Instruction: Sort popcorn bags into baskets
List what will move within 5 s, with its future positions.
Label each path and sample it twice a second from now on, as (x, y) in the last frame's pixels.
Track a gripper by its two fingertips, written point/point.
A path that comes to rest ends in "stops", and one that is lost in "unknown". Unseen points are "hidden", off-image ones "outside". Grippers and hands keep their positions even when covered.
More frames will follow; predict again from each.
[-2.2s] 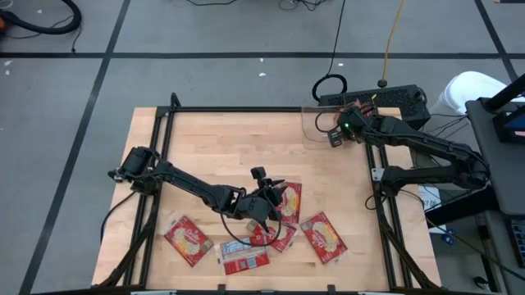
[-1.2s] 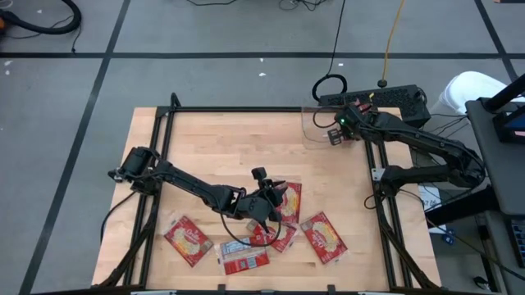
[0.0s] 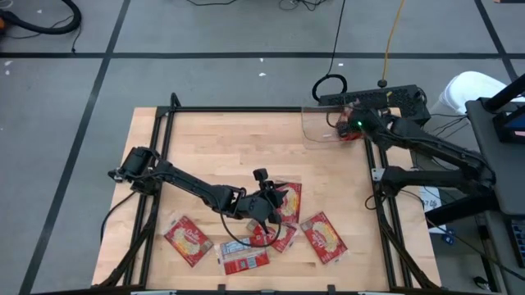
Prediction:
red popcorn bag: (288, 202) (288, 202) (287, 202) (287, 202) (286, 201) (286, 200) (286, 198) (286, 199) (286, 199) (285, 196) (281, 179)
robot's left gripper: (286, 183)/(288, 189) (285, 184)/(286, 191) (276, 200)/(277, 206) (274, 213)/(274, 219) (274, 213)/(275, 219) (275, 215)/(275, 221) (278, 215)/(278, 222) (276, 210)/(276, 219) (271, 207)/(271, 225) (275, 204)/(276, 213) (278, 193)/(278, 193)
robot's right gripper: (350, 116)/(356, 115) (323, 153)/(327, 150) (306, 195)/(308, 190) (296, 226)/(297, 219) (290, 233)/(291, 222) (291, 224)/(292, 217) (291, 220)/(291, 220) (291, 220)/(291, 220) (291, 216)/(291, 216) (289, 213)/(289, 213) (295, 193)/(296, 191)

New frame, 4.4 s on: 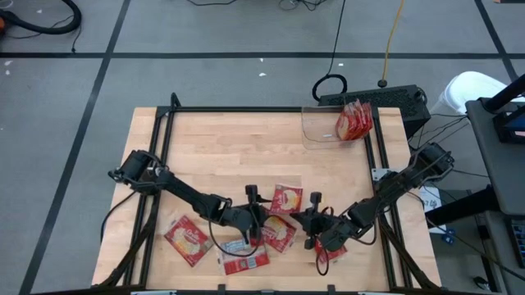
red popcorn bag: (286, 199) (282, 182) (278, 165) (279, 163) (284, 172) (282, 174) (281, 176) (284, 174) (294, 170) (306, 154) (311, 143)
red popcorn bag: (347, 124) (347, 124) (346, 124) (338, 127) (323, 133) stops
robot's left gripper: (273, 202)/(274, 214) (278, 200)/(278, 201) (270, 162)/(270, 162) (273, 170)/(273, 170) (278, 178)/(278, 178) (282, 186)/(282, 186) (285, 190)/(285, 190) (285, 191)/(287, 202) (276, 173)/(283, 190) (264, 152)/(269, 162) (285, 163)/(288, 172)
robot's right gripper: (290, 214)/(290, 214) (293, 197)/(293, 197) (295, 189)/(298, 185) (284, 183)/(288, 180) (285, 176)/(290, 175) (285, 178)/(290, 176) (285, 178)/(291, 175) (288, 178)/(290, 177) (300, 172)/(300, 172) (313, 150)/(313, 150) (318, 139)/(318, 139)

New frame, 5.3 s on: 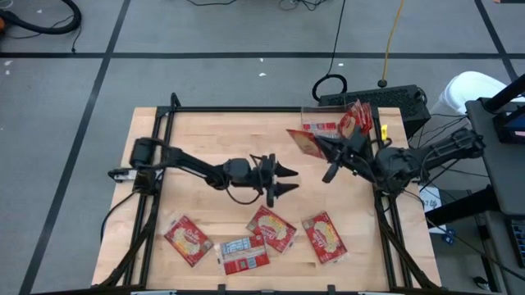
red popcorn bag: (308, 143) (305, 150) (306, 154) (310, 164) (315, 177) (316, 187) (313, 192) (308, 192) (297, 181) (282, 172) (275, 171)
robot's left gripper: (298, 175)/(298, 187) (319, 179)/(317, 193) (316, 168)/(314, 179) (315, 169)/(310, 180) (306, 176)/(299, 185) (303, 183)/(300, 197) (303, 179)/(301, 193) (299, 189)/(298, 191) (281, 174)/(280, 175) (262, 164)/(262, 165) (260, 169)/(260, 171)
robot's right gripper: (316, 138)/(316, 138) (310, 144)/(310, 144) (315, 157)/(315, 157) (319, 164)/(319, 164) (323, 176)/(323, 176) (319, 186)/(319, 185) (314, 188)/(314, 188) (313, 188)/(313, 188) (311, 195)/(313, 189) (290, 183)/(296, 169) (280, 177)/(284, 165)

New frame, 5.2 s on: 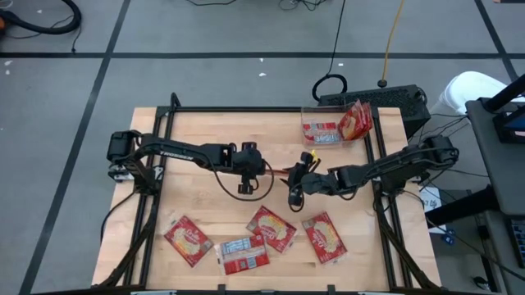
red popcorn bag: (275, 172) (284, 172) (291, 161) (294, 155) (294, 165) (295, 168) (292, 169) (293, 166) (290, 166) (286, 173) (283, 180)
robot's left gripper: (260, 168)/(260, 170) (261, 157)/(262, 164) (270, 150)/(275, 163) (272, 157)/(273, 170) (288, 161)/(288, 176) (287, 166)/(287, 176) (290, 169)/(289, 181) (292, 170)/(292, 172) (288, 169)/(288, 170) (281, 176)/(281, 177) (275, 179)/(275, 181)
robot's right gripper: (280, 179)/(283, 170) (290, 174)/(290, 173) (300, 162)/(300, 162) (305, 155)/(305, 155) (301, 169)/(301, 168) (308, 170)/(308, 169) (307, 169)/(307, 169) (307, 167)/(307, 166) (304, 171)/(309, 162) (295, 173)/(300, 161) (295, 180)/(297, 170)

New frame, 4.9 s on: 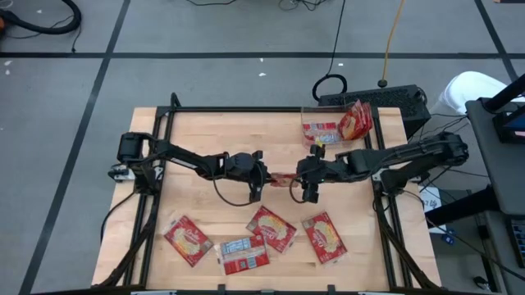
red popcorn bag: (283, 179) (282, 180) (282, 180) (295, 163) (315, 128) (343, 102) (346, 111) (347, 120) (347, 123) stops
robot's left gripper: (276, 179)/(276, 180) (275, 180)/(275, 181) (275, 179)/(275, 181) (268, 156)/(273, 169) stops
robot's right gripper: (295, 180)/(297, 170) (296, 179)/(296, 176) (294, 179)/(294, 177) (302, 163)/(302, 162) (328, 131)/(328, 131) (356, 108)/(356, 108) (355, 114)/(355, 114) (354, 123)/(354, 123) (354, 128)/(354, 128) stops

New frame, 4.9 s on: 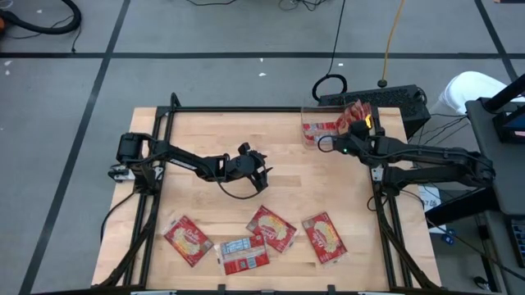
robot's right gripper: (351, 128)/(352, 128) (352, 123)/(360, 122) (343, 112)/(351, 110) (313, 119)/(317, 113) (307, 125)/(308, 119) (311, 130)/(312, 123) (312, 132)/(312, 123) (315, 133)/(314, 125) (315, 134)/(314, 128) stops

